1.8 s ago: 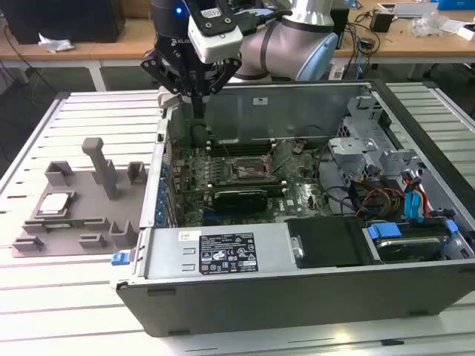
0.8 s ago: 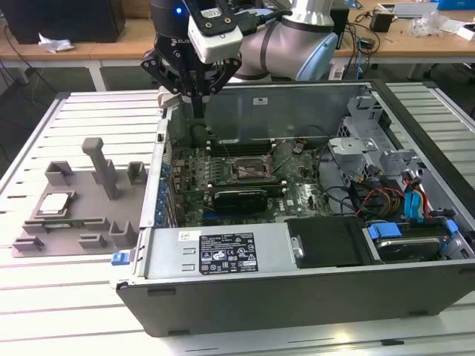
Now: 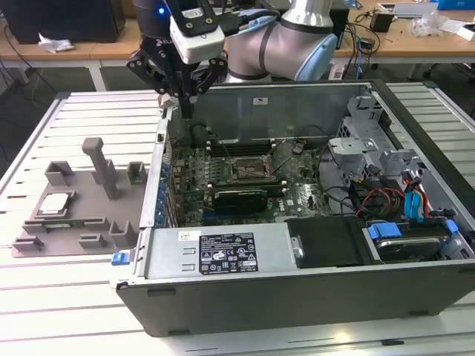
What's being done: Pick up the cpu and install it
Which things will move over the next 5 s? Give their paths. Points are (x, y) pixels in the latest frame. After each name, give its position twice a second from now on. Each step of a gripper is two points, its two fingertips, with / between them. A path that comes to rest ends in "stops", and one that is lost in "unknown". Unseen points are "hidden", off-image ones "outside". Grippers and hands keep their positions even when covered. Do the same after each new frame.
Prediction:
gripper: (194, 116)/(193, 116) (178, 116)/(178, 116) (169, 116)/(169, 116) (163, 116)/(163, 116) (154, 116)/(154, 116) (141, 117)/(140, 117) (135, 117)/(135, 117) (129, 118)/(128, 118) (120, 120)/(120, 120) (113, 122)/(112, 122) (105, 124)/(105, 124)

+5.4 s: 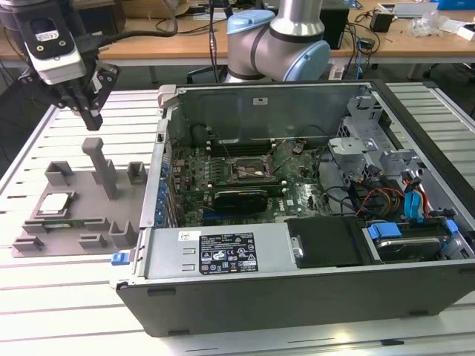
gripper: (98, 126)/(98, 126) (90, 127)/(89, 127) (78, 128)/(78, 128) (69, 129)/(69, 129) (62, 129)/(61, 129) (55, 130)/(54, 130) (47, 132)/(47, 132) (41, 135)/(41, 135) (38, 139)/(37, 139) stops

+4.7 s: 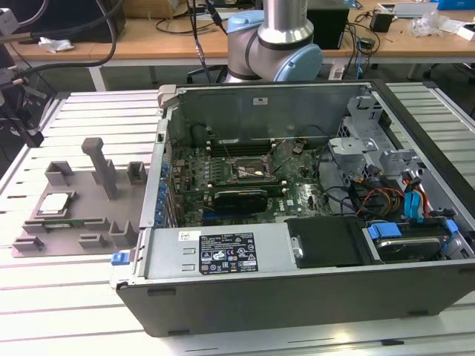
gripper: (36, 142)/(36, 142) (36, 142)/(36, 142) (37, 143)/(36, 143) (38, 145)/(38, 145) (41, 149)/(40, 149) (44, 154)/(43, 154) (46, 161)/(46, 161) (47, 166)/(47, 166) (48, 171)/(47, 171) (47, 174)/(47, 174) (47, 177)/(47, 177)

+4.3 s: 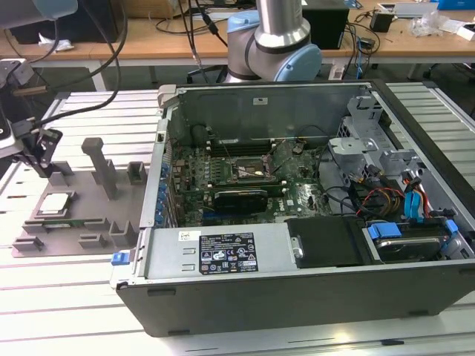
gripper: (47, 172)/(47, 172) (47, 176)/(47, 176) (48, 180)/(47, 180) (48, 186)/(48, 186) (49, 190)/(48, 190) (49, 195)/(49, 195) (49, 195)/(49, 195) (50, 195)/(49, 195) (56, 195)/(42, 195) (62, 194)/(35, 194) (64, 196)/(34, 196)

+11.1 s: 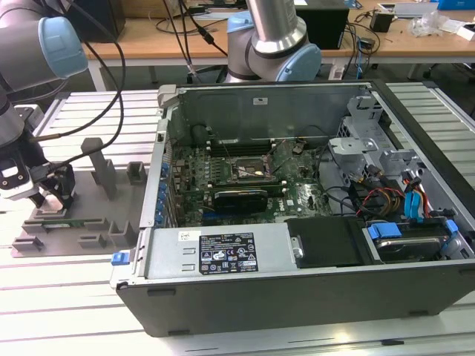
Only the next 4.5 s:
square silver CPU: (54, 202) (54, 202) (54, 202) (53, 202) (53, 202) (50, 199) (46, 193) (42, 188) (38, 183) (34, 179)
gripper: (66, 203)/(43, 203) (67, 203)/(43, 203) (68, 202)/(41, 202) (67, 202)/(41, 202) (66, 202)/(42, 202) (64, 200)/(41, 200) (61, 196)/(38, 196) (58, 190)/(34, 190) (53, 182)/(28, 183) (49, 176)/(23, 176)

